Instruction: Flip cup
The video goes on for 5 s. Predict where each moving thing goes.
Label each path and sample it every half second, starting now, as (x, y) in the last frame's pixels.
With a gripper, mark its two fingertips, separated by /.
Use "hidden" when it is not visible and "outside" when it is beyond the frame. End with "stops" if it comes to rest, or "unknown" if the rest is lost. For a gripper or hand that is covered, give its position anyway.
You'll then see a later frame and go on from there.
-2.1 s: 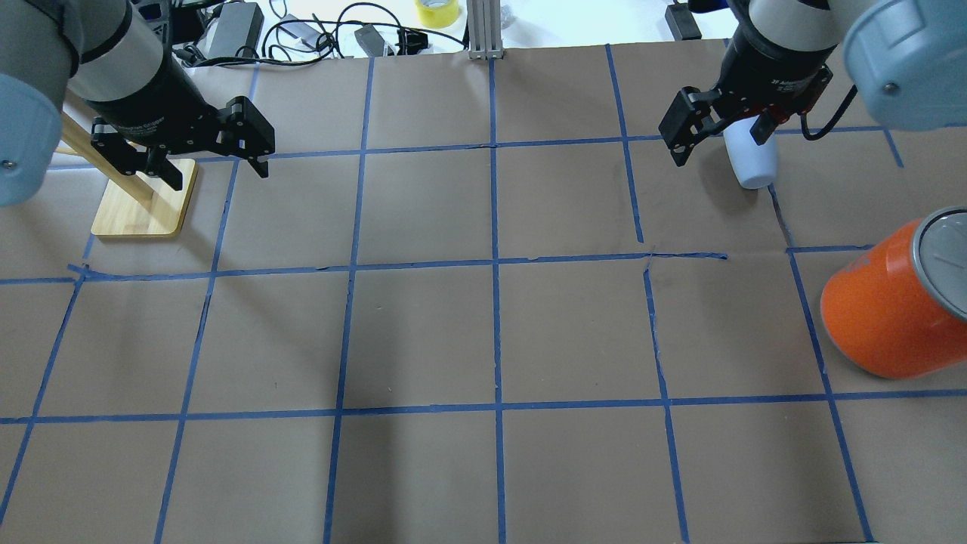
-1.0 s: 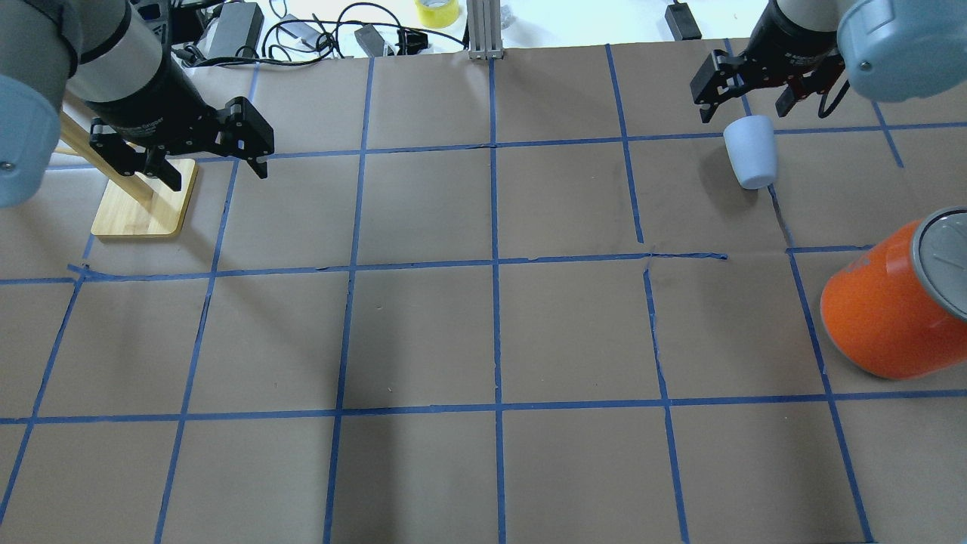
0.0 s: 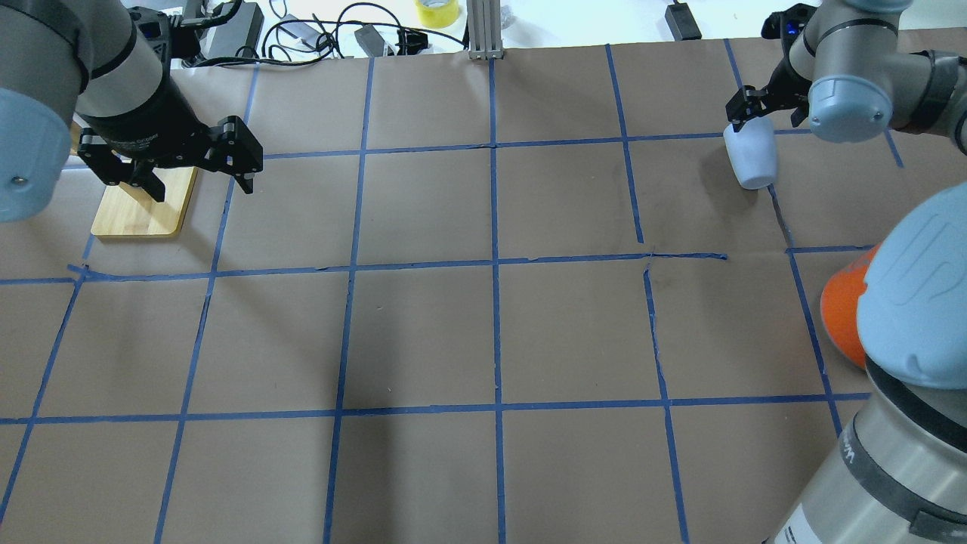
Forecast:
pale blue cup: (751, 153) (751, 153) (751, 153) (751, 153) (752, 159) (732, 161) (686, 162) (591, 183) (505, 209) (466, 222) (453, 231)
robot's left gripper: (167, 195)/(248, 187) (168, 196)/(248, 188) (168, 196)/(248, 188) (166, 194)/(246, 185) (162, 191)/(243, 182) (162, 189)/(243, 180) (151, 191)/(232, 181) (90, 191)/(172, 180) (82, 196)/(163, 186) (78, 208)/(160, 199) (84, 224)/(166, 214)
robot's right gripper: (738, 126)/(791, 122) (735, 136)/(786, 133) (731, 139)/(781, 135) (721, 147)/(768, 143) (728, 153)/(755, 151) (734, 164)/(746, 163) (663, 161)/(675, 157) (567, 187)/(577, 180) (479, 214)/(487, 204) (455, 233)/(457, 221) (440, 242)/(440, 230)

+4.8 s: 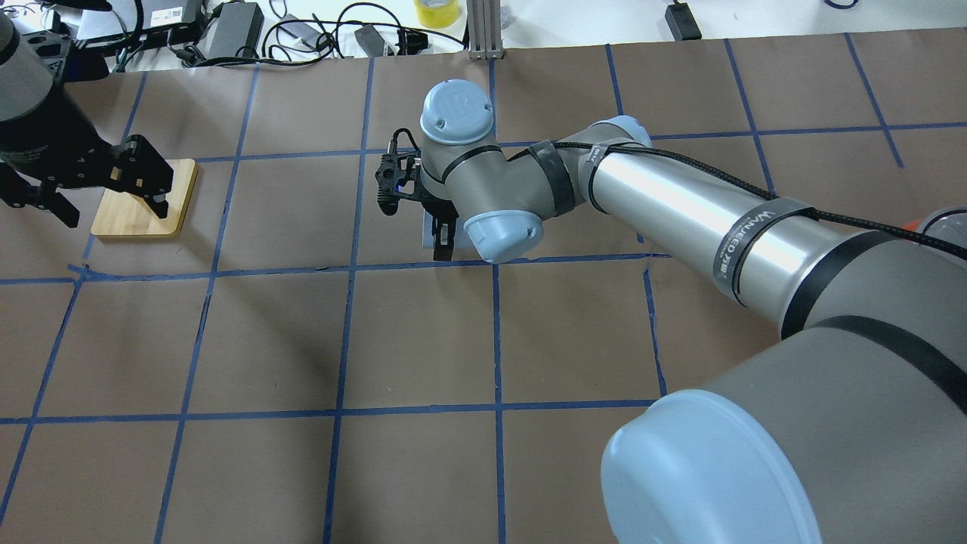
robot's left gripper: (80, 221)/(163, 212) (88, 224)/(169, 214) (92, 229)/(173, 220) (100, 235)/(179, 226) (104, 230)/(182, 223) (174, 207)/(242, 198) (293, 199)/(345, 184) (354, 212)/(398, 194) (387, 219)/(426, 198) (413, 227)/(450, 205) (435, 224)/(450, 213)
robot's right gripper: (442, 240)/(442, 228) (441, 242)/(442, 230) (441, 246)/(442, 225) (443, 253)/(445, 205) (446, 237)/(451, 189) (480, 201)/(493, 152) (582, 161)/(605, 116) (641, 139)/(687, 104) (653, 133)/(721, 111) (653, 148)/(727, 126) (656, 138)/(732, 117)

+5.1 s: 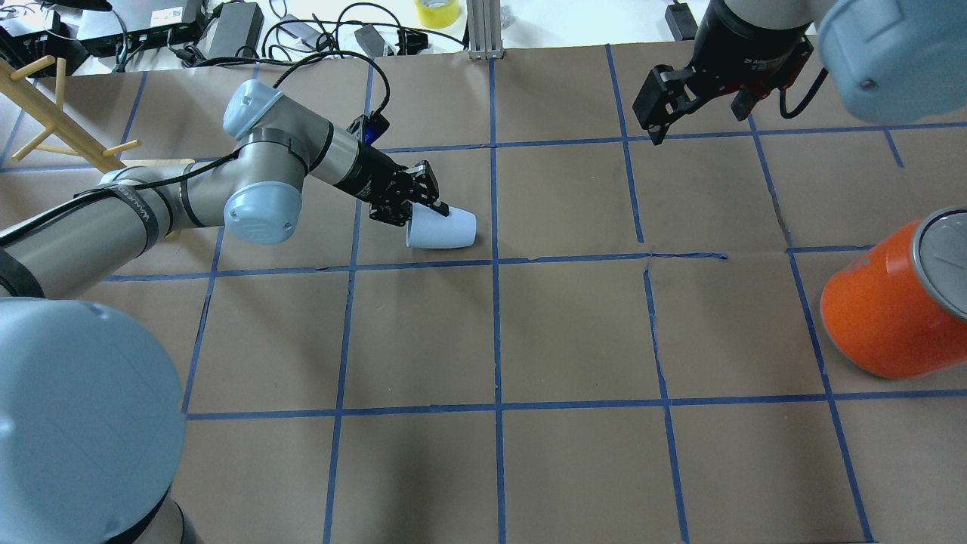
pale blue cup: (441, 228) (407, 202) (350, 157) (289, 142) (284, 160) (285, 168) (285, 177) stops
robot's left gripper: (436, 218)/(448, 210) (421, 182)/(423, 180) (366, 142)/(369, 141) (304, 136)/(307, 137) (300, 155)/(303, 155) (303, 171)/(306, 171) (302, 174)/(307, 175) (273, 165)/(319, 169) (225, 132)/(291, 131) (188, 157)/(267, 153) (205, 177)/(281, 170)
robot's right gripper: (657, 136)/(733, 115) (670, 129)/(747, 108) stops

